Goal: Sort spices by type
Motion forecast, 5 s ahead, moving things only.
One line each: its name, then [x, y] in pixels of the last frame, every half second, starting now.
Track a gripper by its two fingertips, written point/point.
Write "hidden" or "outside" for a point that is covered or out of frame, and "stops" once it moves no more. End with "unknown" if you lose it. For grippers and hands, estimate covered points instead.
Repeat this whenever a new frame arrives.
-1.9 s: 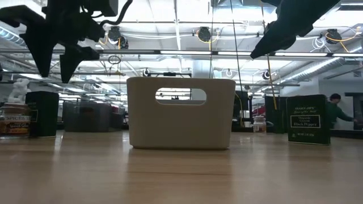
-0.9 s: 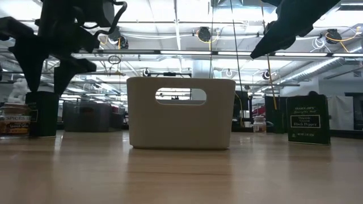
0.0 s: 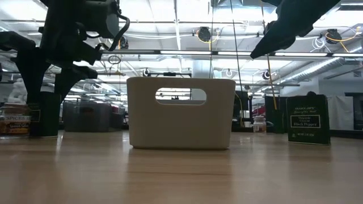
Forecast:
dark green black pepper tin: [43, 114] [45, 114] [108, 76] [140, 78] [172, 80] [172, 100] [170, 107] [170, 108] hidden hidden hidden
robot's left gripper: [57, 107]/[34, 103] [54, 105]/[40, 103] [114, 67]/[105, 67] [158, 53]/[156, 53] [172, 73]/[171, 74] [172, 93]/[171, 93] [168, 102]/[167, 103] [168, 102]/[166, 103] [167, 102]/[166, 103] [169, 101]/[167, 103] [173, 90]/[172, 91]
robot's right gripper: [257, 49]/[252, 56] [256, 49]/[252, 55] [256, 48]/[251, 54] [256, 49]/[251, 54] [253, 52]/[248, 56] [251, 56]/[246, 58] stops

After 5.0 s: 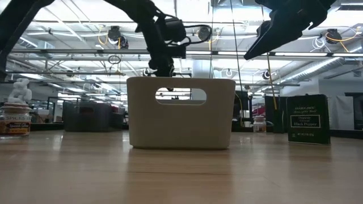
robot's left gripper: [173, 90]/[172, 91] [153, 87]/[151, 83] [138, 34]/[132, 24] outside outside outside outside outside outside outside outside
robot's right gripper: [250, 55]/[246, 58] [250, 54]/[246, 58] [253, 46]/[249, 53] [256, 25]/[250, 37] [256, 25]/[249, 36] [252, 17]/[245, 28] stops

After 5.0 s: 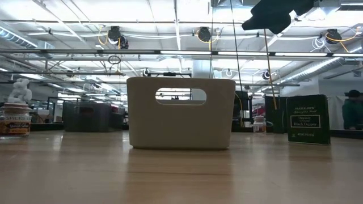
dark green black pepper tin: hidden hidden hidden hidden hidden hidden [44, 65] [126, 68] [159, 82] [168, 100] hidden
robot's left gripper: outside outside outside outside outside outside [70, 53]/[70, 48] [133, 53]/[135, 50] [159, 72]/[158, 71] [170, 82]/[169, 83] [171, 96]/[169, 97]
robot's right gripper: [251, 15]/[244, 26] [251, 15]/[244, 26] [251, 14]/[244, 26] [251, 15]/[244, 26] [251, 14]/[244, 26] [251, 15]/[244, 26] [250, 13]/[243, 24] [244, 23]/[238, 30] [231, 45]/[233, 46] [232, 68]/[235, 66] [230, 68]/[233, 66]

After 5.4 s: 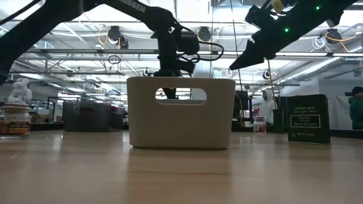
robot's left gripper: [173, 100]/[171, 101] [177, 99]/[175, 101] [177, 99]/[176, 101] [176, 99]/[173, 101] [176, 99]/[173, 101] [174, 98]/[170, 101] [178, 95]/[174, 100] [192, 90]/[191, 95] [191, 99]/[191, 99] [193, 106]/[193, 106] [183, 113]/[183, 113]
robot's right gripper: [231, 68]/[234, 67] [233, 71]/[235, 69] [233, 71]/[235, 69] [233, 71]/[236, 69] [234, 72]/[236, 70] [234, 73]/[236, 71] [234, 73]/[237, 71] [235, 75]/[238, 72] stops

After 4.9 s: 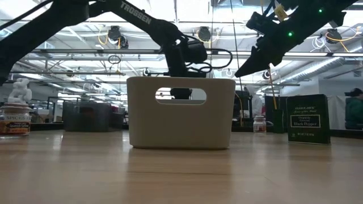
robot's left gripper: [188, 112]/[188, 112] [190, 109]/[190, 109] [203, 71]/[203, 71] [219, 47]/[219, 47] [265, 41]/[265, 41] [285, 71]/[289, 70] [293, 71]/[304, 68] [303, 82]/[311, 80] [302, 94]/[309, 94] [299, 100]/[305, 100] [300, 100]/[304, 100]
robot's right gripper: [236, 76]/[238, 73] [236, 76]/[238, 73] [238, 64]/[239, 63] [272, 47]/[271, 49] [303, 49]/[303, 49] [306, 45]/[306, 45] [306, 44]/[306, 44] [305, 41]/[305, 41] stops

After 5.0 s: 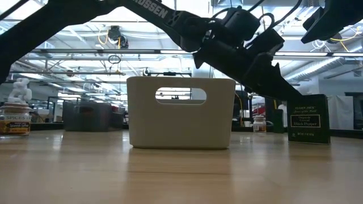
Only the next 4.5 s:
dark green black pepper tin: [308, 120] [310, 120] [304, 90] [266, 69] [214, 58] [193, 71] [180, 89] [173, 102] [171, 109] hidden
robot's left gripper: [300, 100]/[304, 100] [300, 100]/[303, 101] [298, 74]/[301, 73] [259, 57]/[258, 55] [214, 43]/[213, 39] [185, 65]/[184, 62] [178, 81]/[177, 79] [172, 93]/[171, 91] [170, 97]/[170, 96] [164, 102]/[163, 102]
robot's right gripper: [304, 40]/[304, 40] [304, 40]/[304, 40] [304, 40]/[304, 40] [304, 41]/[304, 41] [302, 46]/[302, 46] [301, 54]/[301, 54] [299, 53]/[299, 53] [299, 52]/[299, 52] [296, 48]/[296, 48] [296, 48]/[296, 48]

